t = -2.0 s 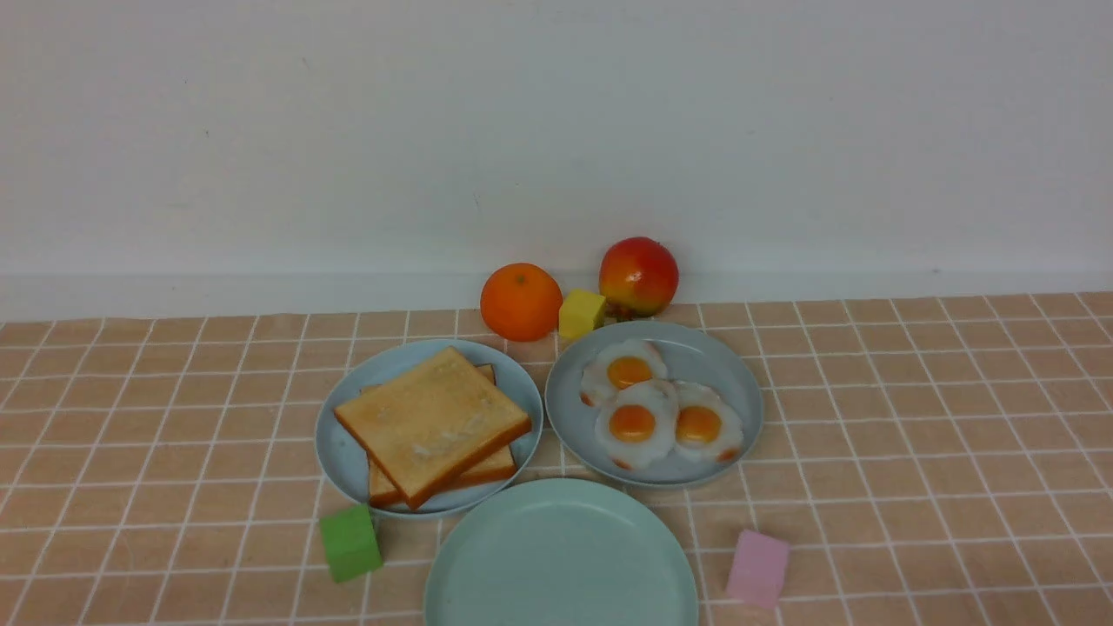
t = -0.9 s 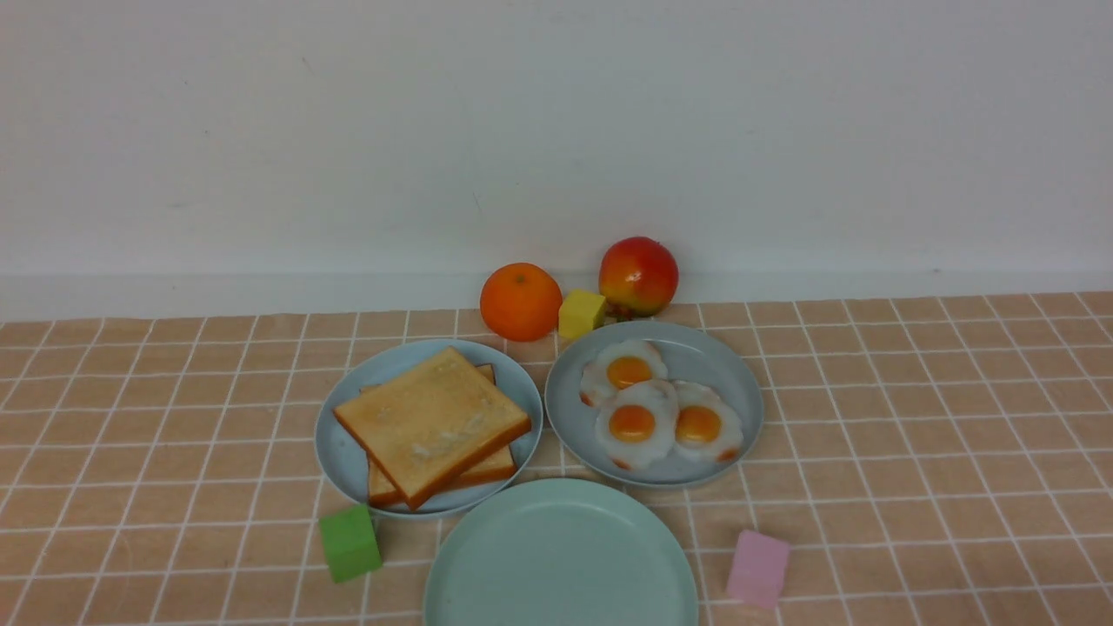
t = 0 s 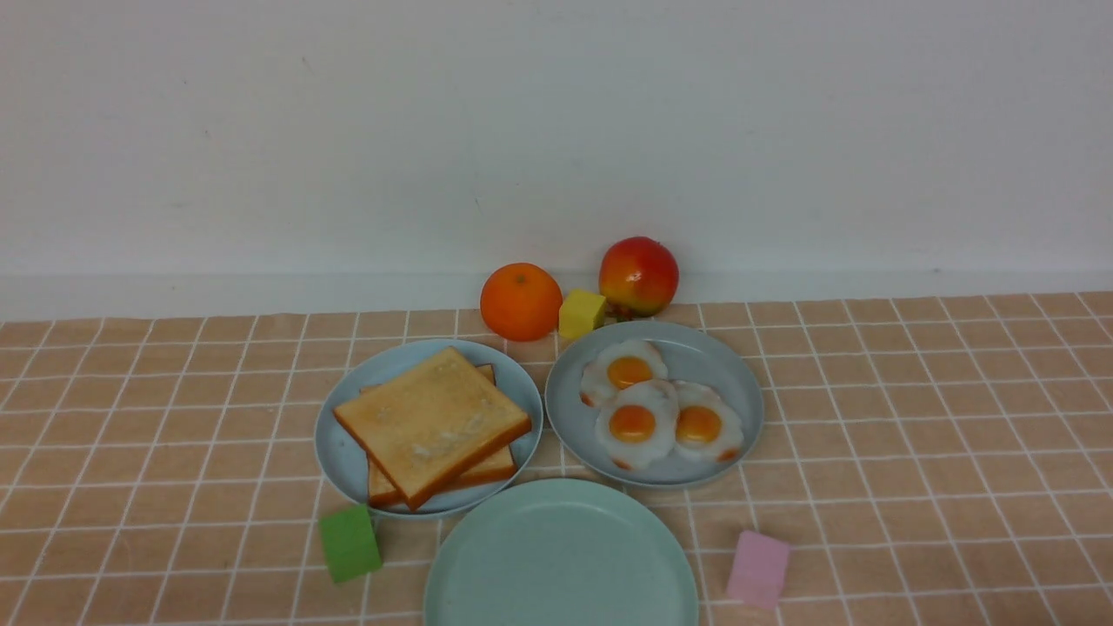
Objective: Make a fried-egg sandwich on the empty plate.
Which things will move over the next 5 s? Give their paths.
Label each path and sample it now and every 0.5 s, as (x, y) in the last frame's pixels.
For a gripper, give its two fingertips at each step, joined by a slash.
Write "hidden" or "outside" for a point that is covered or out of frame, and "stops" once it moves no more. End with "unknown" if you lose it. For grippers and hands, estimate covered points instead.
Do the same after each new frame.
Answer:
toast slice: (433, 424) (433, 424) (433, 424) (433, 424) (433, 424) (433, 424) (433, 424) (433, 424) (432, 408) (444, 387) (521, 541)
robot's left gripper: outside outside outside outside/(30, 233) (282, 465)/(310, 437) (342, 454)/(366, 430) (323, 431)/(361, 408) (346, 444)/(380, 419) (361, 430)/(374, 421) (342, 316)/(345, 315) (454, 512)/(456, 511)
robot's right gripper: outside outside outside outside (1035, 512)/(1072, 518) (905, 544)/(945, 531) (858, 524)/(902, 513) (858, 523)/(902, 513) (864, 534)/(909, 524) (870, 543)/(915, 533) (870, 543)/(915, 532)

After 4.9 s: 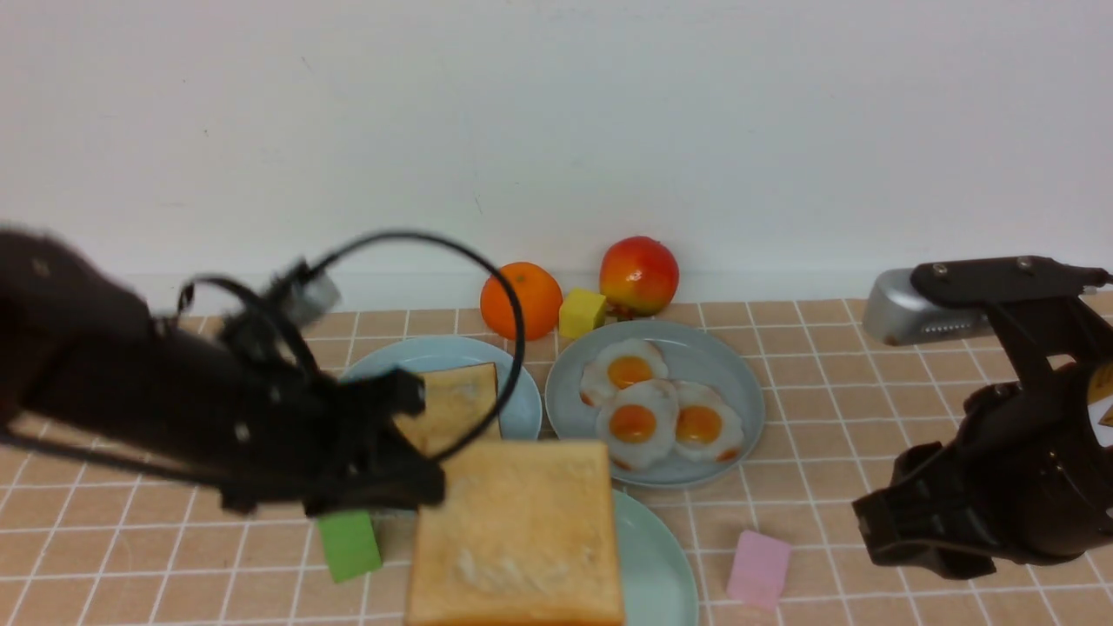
toast slice: (515, 537) (547, 554) (542, 572) (536, 583) stops
fried egg: (637, 424) (637, 424) (637, 424) (637, 424) (637, 424) (637, 426) (640, 430) (639, 432) (608, 459) (533, 579) (529, 583)
robot's left gripper: (434, 494)/(437, 493) (471, 522)/(476, 519) (451, 491)/(497, 468) (363, 346)/(395, 342) (240, 496)/(240, 496) (235, 505)/(235, 505) (235, 502)/(235, 502) (234, 502)/(234, 502) (234, 500)/(235, 500) (238, 498)/(241, 499) (238, 527)/(266, 521)
robot's right gripper: (870, 543)/(915, 532) (870, 543)/(915, 532) (871, 534)/(914, 522) (801, 459)/(844, 457) (676, 381)/(727, 384) (657, 393)/(702, 401) (665, 398)/(677, 399) (672, 377)/(672, 377) (629, 441)/(629, 441) (552, 525)/(557, 524) (560, 459)/(623, 442)

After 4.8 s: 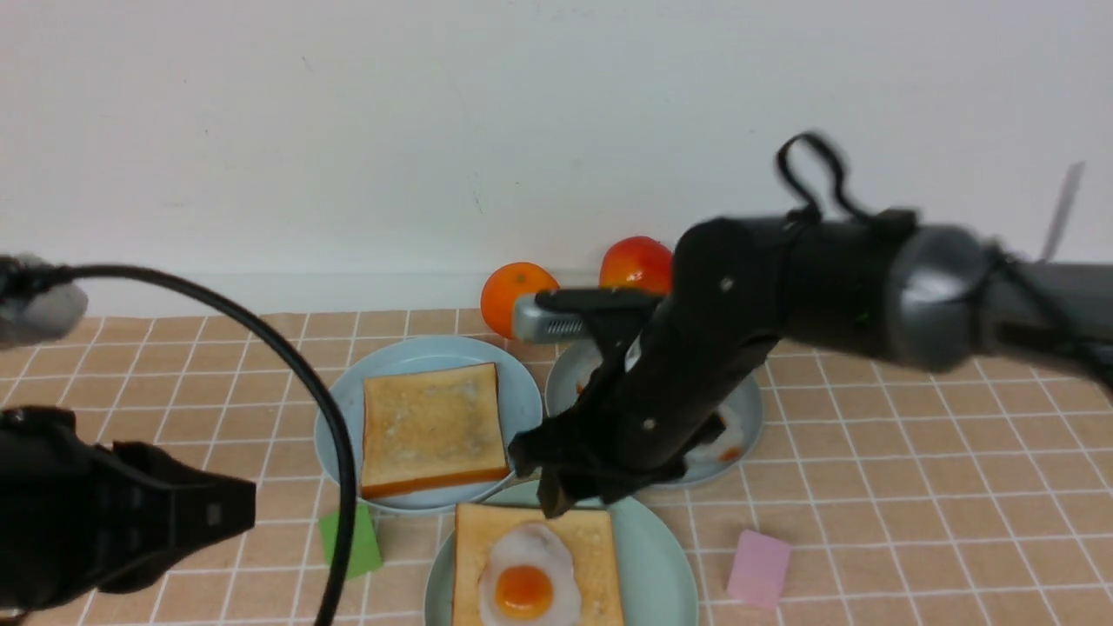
toast slice: (433, 429) (433, 429) (433, 429) (434, 429) (437, 432) (438, 433) (443, 433) (445, 433) (443, 425) (445, 416) (452, 406)
robot's left gripper: (237, 504)/(248, 504) (300, 488)/(349, 468) (363, 419)/(403, 410) (372, 447)/(404, 439) (380, 439)/(380, 439) (370, 426)/(370, 426) (364, 474)/(393, 466) (388, 469)/(389, 469) (385, 454)/(385, 453) (390, 409)/(390, 409) (401, 405)/(401, 405)
robot's right gripper: (544, 509)/(592, 498) (643, 438)/(696, 415) (872, 581)/(872, 581) (894, 589)/(894, 589) (891, 591)/(892, 589) (890, 624)/(892, 621) outside outside stops

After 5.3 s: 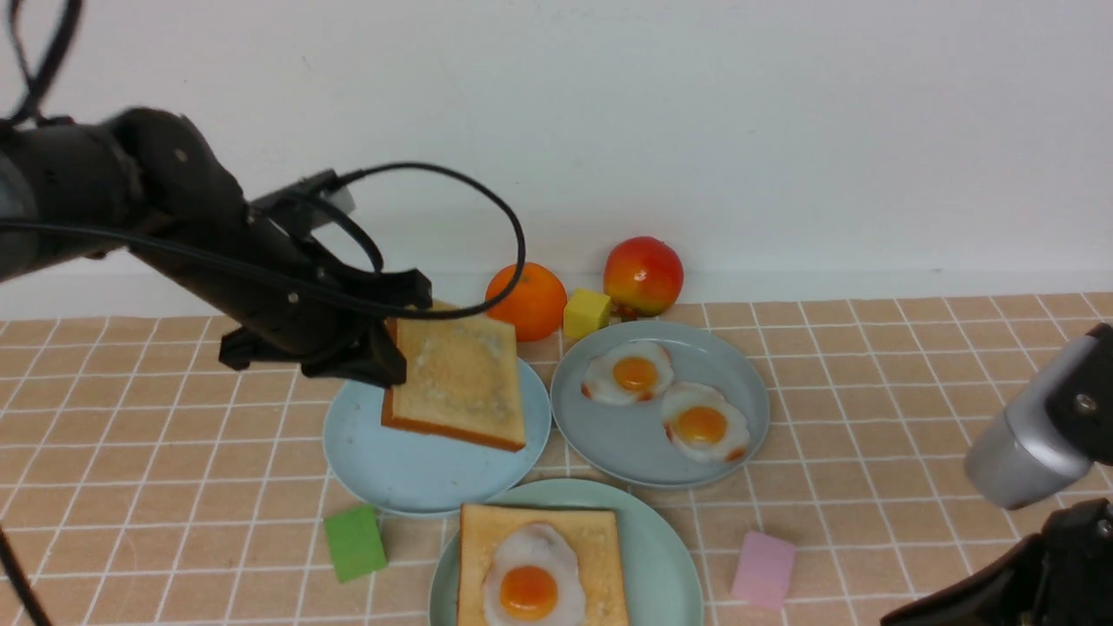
toast slice: (454, 372) (517, 496) (529, 544) (529, 550) (530, 556) stops
robot's left gripper: (399, 373)/(400, 373) (441, 508)/(442, 508) (452, 559)/(453, 558) (425, 576)/(463, 559) (395, 429)/(441, 412) (220, 467)/(220, 467) outside outside outside outside outside
robot's right gripper: outside (866, 622)/(880, 605) (867, 619)/(882, 600) (866, 620)/(883, 600) (933, 566)/(955, 549) outside outside outside stops

